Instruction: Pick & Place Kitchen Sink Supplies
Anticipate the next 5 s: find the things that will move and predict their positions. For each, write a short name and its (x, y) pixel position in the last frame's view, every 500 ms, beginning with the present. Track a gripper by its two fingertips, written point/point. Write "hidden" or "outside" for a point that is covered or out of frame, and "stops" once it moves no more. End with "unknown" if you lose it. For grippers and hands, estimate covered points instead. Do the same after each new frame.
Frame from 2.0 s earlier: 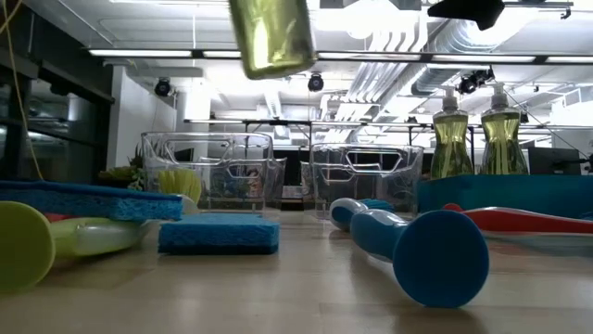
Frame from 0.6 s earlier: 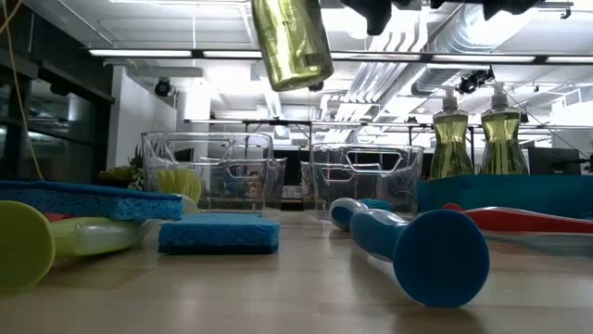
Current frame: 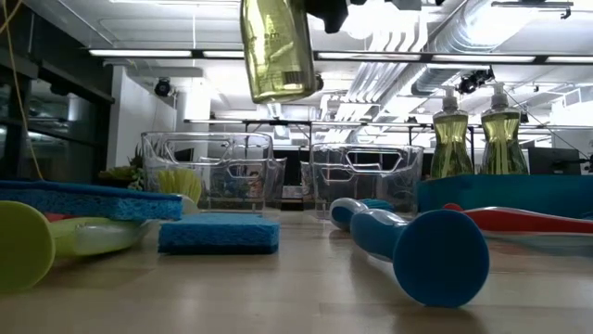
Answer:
yellow soap pump bottle: (275, 28) (274, 30) (272, 33) (274, 33) (275, 32) (276, 32) (277, 35) (292, 40) (342, 40) (414, 48) (450, 73)
robot's right gripper: outside/(278, 1) outside/(292, 16) outside/(289, 2) outside/(266, 7) outside outside outside outside/(262, 13) (310, 10)/(319, 18) (392, 22)/(399, 33) (428, 59)/(440, 65)

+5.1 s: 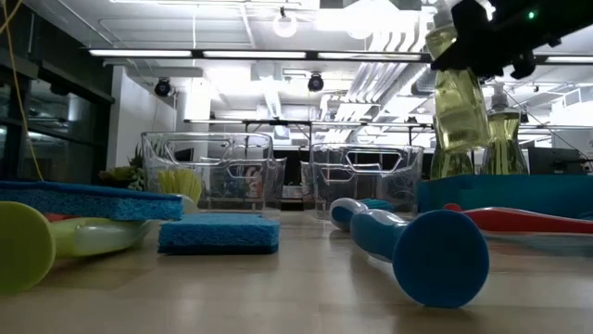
yellow soap pump bottle: (455, 79) (471, 97) (478, 113) (480, 129) (481, 139) (478, 139) stops
robot's right gripper: (432, 65)/(444, 71) (445, 80)/(459, 84) (452, 96)/(466, 98) (455, 117)/(471, 120) (463, 136)/(478, 139) (454, 137)/(471, 140) (452, 133)/(471, 134) (453, 119)/(472, 121) (454, 104)/(472, 107) (450, 107)/(468, 109) (446, 95)/(470, 97)

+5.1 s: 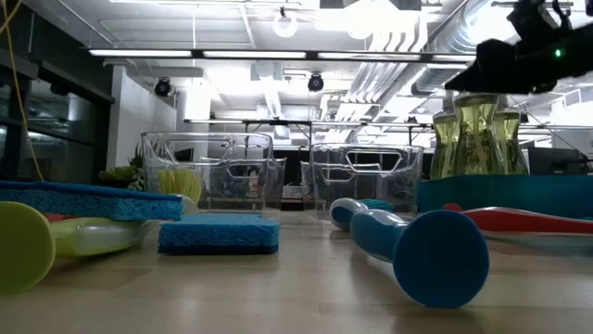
robot's left gripper: outside outside outside outside outside outside (158, 6)/(114, 1) (149, 29)/(100, 31) (130, 6)/(81, 8) outside outside
robot's right gripper: (445, 86)/(469, 87) (453, 44)/(484, 42) outside outside outside outside outside/(415, 14) (478, 129)/(500, 154) (512, 201)/(537, 210) (489, 204)/(518, 216) (490, 205)/(513, 215)

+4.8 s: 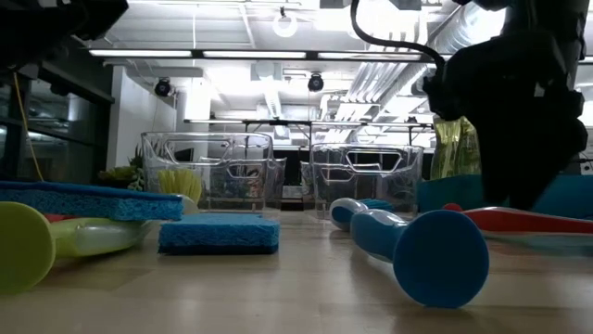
red dish brush: (541, 223) (541, 223) (541, 223) (541, 223) (541, 223) (541, 223) (541, 223) (542, 224) (533, 221) (520, 199) (522, 224)
robot's left gripper: outside outside (153, 26)/(125, 15) (166, 85)/(144, 84) (165, 94)/(142, 93) stops
robot's right gripper: (493, 205)/(517, 216) (488, 205)/(510, 215) (480, 205)/(501, 213) (477, 204)/(496, 211) (482, 205)/(507, 214) (488, 224)/(518, 232) (488, 224)/(510, 230) (492, 227)/(507, 231) (494, 232)/(501, 234) (472, 187)/(475, 190) (478, 190)/(479, 192)

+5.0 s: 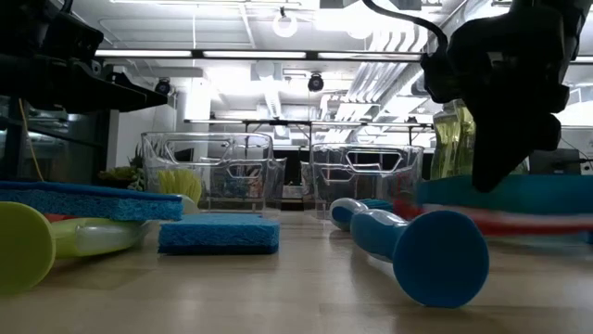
red dish brush: (522, 224) (528, 224) (532, 224) (538, 226) (544, 229) (544, 229) (545, 209) (527, 150) (504, 102) (469, 84) (424, 77)
robot's right gripper: (478, 190)/(479, 192) (481, 208)/(482, 209) (484, 206)/(484, 211) (492, 240)/(490, 236) (501, 264)/(499, 258) (505, 264)/(503, 259) (488, 215)/(487, 215) (446, 152)/(448, 158) (394, 68)/(395, 81) (356, 28)/(357, 41) outside/(340, 3)

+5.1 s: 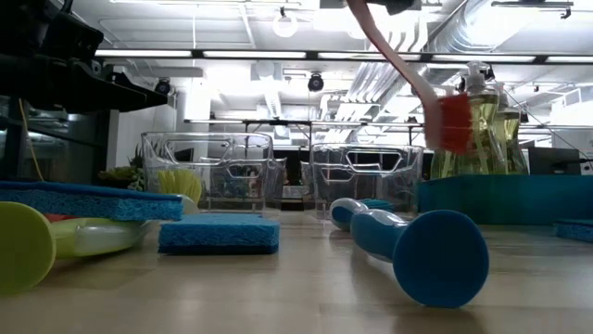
red dish brush: (410, 73) (381, 65) (353, 76) (348, 109) (344, 133) (337, 146) (333, 155) (335, 158) (335, 166) (335, 173) (335, 173)
robot's right gripper: outside (334, 5)/outside (319, 47)/(315, 40) (312, 111)/(307, 103) (319, 122)/(313, 113) (323, 125)/(316, 116) (329, 133)/(322, 125) (336, 145)/(327, 135) (339, 149)/(330, 135) (339, 111)/(340, 101) (339, 59)/(341, 59)

